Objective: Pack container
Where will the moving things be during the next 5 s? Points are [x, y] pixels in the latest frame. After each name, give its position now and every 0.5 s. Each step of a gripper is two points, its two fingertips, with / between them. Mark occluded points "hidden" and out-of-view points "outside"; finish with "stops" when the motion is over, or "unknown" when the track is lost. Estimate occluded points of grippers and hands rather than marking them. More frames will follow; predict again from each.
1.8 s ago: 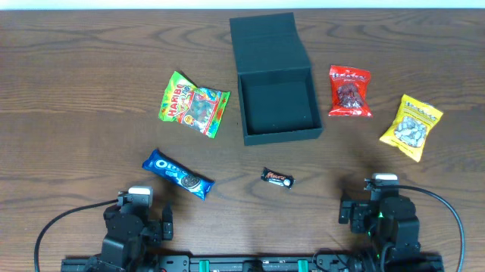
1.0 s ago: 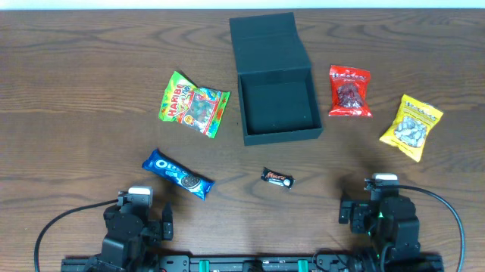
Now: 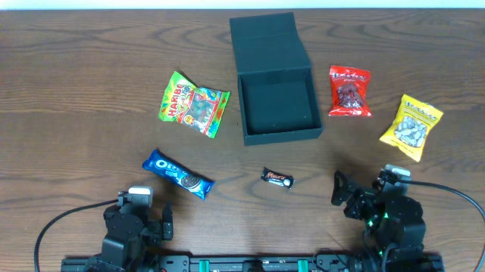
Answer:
robot's right gripper: [338, 172]/[371, 180] [354, 164]/[392, 173] [356, 119]/[400, 130] [352, 100]/[392, 104] [356, 94]/[388, 103] [338, 87]/[370, 90] [335, 92]/[366, 95] [328, 95]/[358, 98] [335, 98]/[353, 99] [340, 94]/[350, 95] [341, 93]/[349, 93]

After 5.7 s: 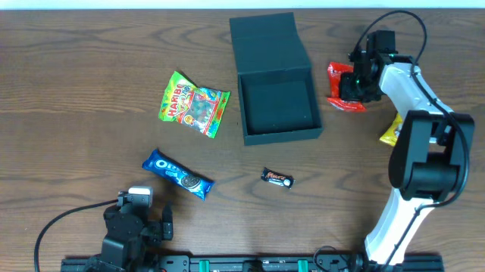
red candy bag: [346, 88] [351, 69] [292, 75] [267, 83] [264, 91] [261, 99] [258, 106] stops
robot's right gripper: [342, 94]/[349, 95] [346, 78]/[354, 78] [276, 85]/[284, 84] [262, 92]/[269, 91] [258, 107]/[265, 106] [260, 109]/[267, 107] [256, 111]/[264, 109] [247, 113]/[273, 106] [268, 88]/[310, 78] [401, 86]/[444, 105] [407, 112]/[440, 133]

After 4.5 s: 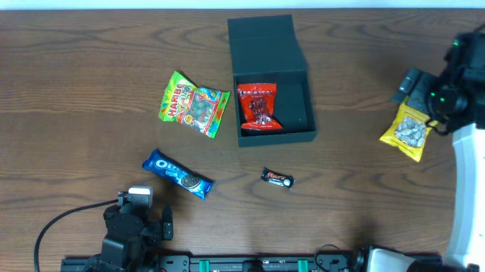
yellow candy bag: [411, 127] [411, 127] [411, 127] [408, 126] [407, 125] [406, 124] [405, 121] [405, 119] [402, 113] [356, 84] [296, 87]
robot's right gripper: [403, 88]/[445, 108] [407, 111]/[440, 132] [393, 116]/[423, 134] [389, 121]/[419, 139] [393, 124]/[415, 136] [393, 124]/[409, 134] [394, 122]/[405, 130] [396, 122]/[402, 126] [392, 120]/[396, 123] [375, 80]/[379, 82] [288, 96]/[292, 96]

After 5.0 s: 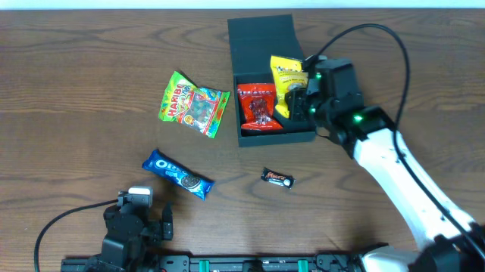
yellow candy bag: [292, 88] [292, 95] [289, 101] [288, 105] stops
robot's left gripper: [129, 202]/[168, 205] [129, 202]/[168, 205] [129, 202]/[168, 205] [129, 202]/[168, 205] [129, 202]/[168, 205] [129, 202]/[168, 205] [129, 202]/[167, 205] [131, 185]/[170, 188] [130, 167]/[171, 170] [161, 145]/[201, 153] [159, 136]/[198, 131]
robot's right gripper: [288, 97]/[292, 96] [291, 101]/[295, 101] [289, 111]/[292, 110] [276, 113]/[303, 109] [287, 89]/[326, 84] [340, 152]/[386, 149] [342, 159]/[388, 157] stops

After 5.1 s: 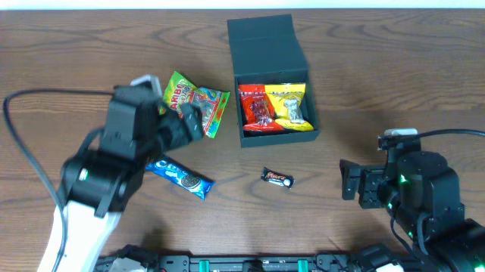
robot's left gripper: [161, 124]/[199, 112] [185, 114]/[216, 92] [183, 115]/[197, 82] [185, 122]/[197, 91] [188, 123]/[200, 94] [188, 125]/[201, 97] [187, 128]/[200, 99] [187, 128]/[201, 99] [189, 125]/[200, 103] [193, 119]/[195, 115] [189, 122]/[190, 121]

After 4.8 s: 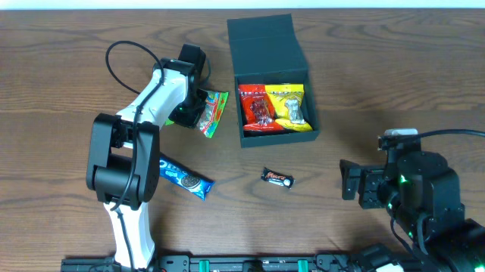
green Haribo bag: [195, 107] [189, 107] [179, 124] [179, 124] [180, 123] [181, 122] [181, 122] [180, 122] [185, 115] [216, 92] [266, 104]
robot's left gripper: [193, 119]/[193, 119] [181, 111]/[182, 110] [160, 103]/[180, 86] [170, 128]/[196, 107] [173, 131]/[198, 112] [174, 129]/[199, 109] [182, 123]/[193, 115] [186, 119]/[187, 119] [187, 109]/[188, 108] [222, 84]/[222, 84] [274, 100]/[274, 100]

